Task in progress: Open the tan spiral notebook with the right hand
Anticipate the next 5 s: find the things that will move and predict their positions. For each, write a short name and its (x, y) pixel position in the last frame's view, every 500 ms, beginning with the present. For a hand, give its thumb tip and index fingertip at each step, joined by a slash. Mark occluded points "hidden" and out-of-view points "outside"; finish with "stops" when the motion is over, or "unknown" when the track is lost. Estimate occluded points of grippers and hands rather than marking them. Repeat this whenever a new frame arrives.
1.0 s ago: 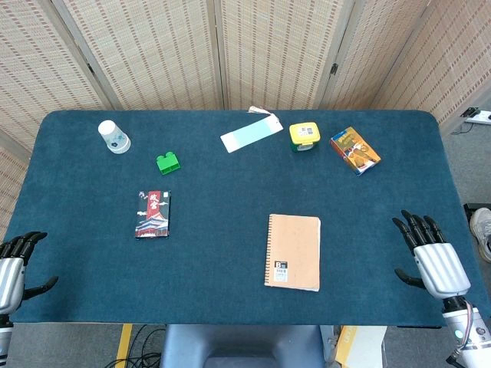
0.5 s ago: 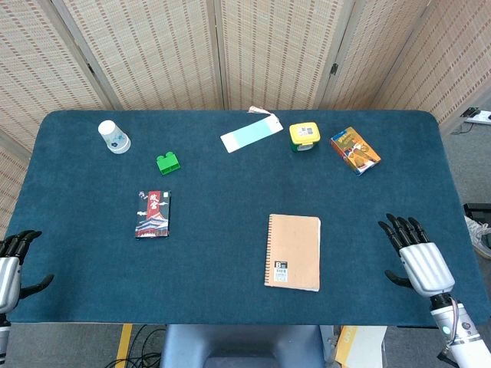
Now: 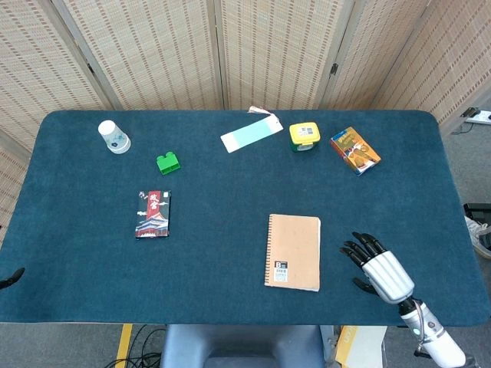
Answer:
tan spiral notebook: (293, 252) (293, 252) (293, 252) (292, 252) (291, 250) (280, 247) (270, 243) (259, 241) (254, 241) stops
right robot hand: (354, 280)/(341, 249) (322, 288)/(305, 262) (321, 287)/(304, 260) (317, 284)/(300, 259) (307, 277)/(286, 249) (279, 263)/(257, 229) (255, 241)/(232, 207) (238, 225)/(218, 188) (255, 214)/(239, 173) (346, 242)/(340, 195) (389, 262)/(388, 212)

